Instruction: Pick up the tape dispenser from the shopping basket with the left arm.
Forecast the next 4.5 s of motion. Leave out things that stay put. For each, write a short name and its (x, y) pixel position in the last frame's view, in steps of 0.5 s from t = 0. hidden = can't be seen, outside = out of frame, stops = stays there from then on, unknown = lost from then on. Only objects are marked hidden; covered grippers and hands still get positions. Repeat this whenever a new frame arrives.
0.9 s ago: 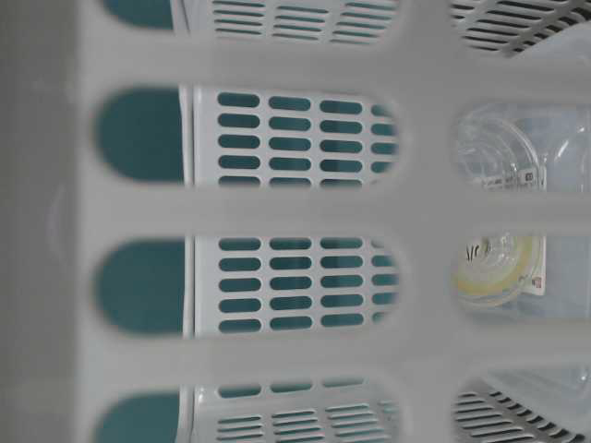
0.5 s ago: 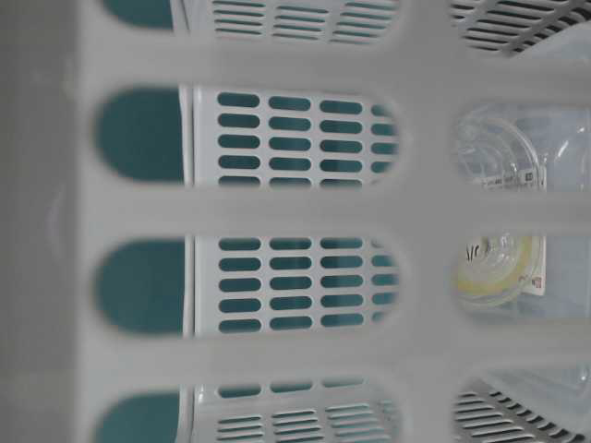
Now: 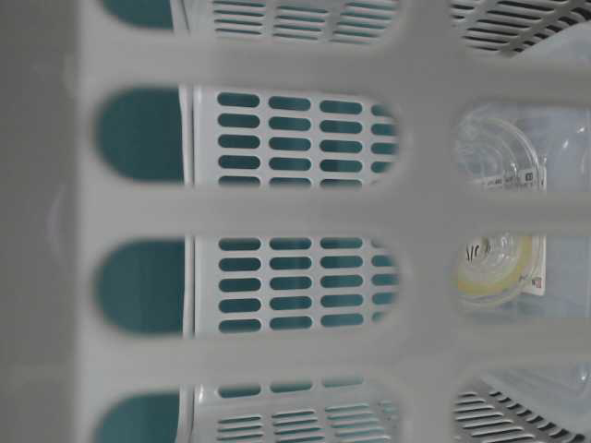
clear tape dispenser: (489, 210) (489, 210) (489, 210) hidden hidden hidden (58, 178) (64, 181) (69, 184) (72, 186)

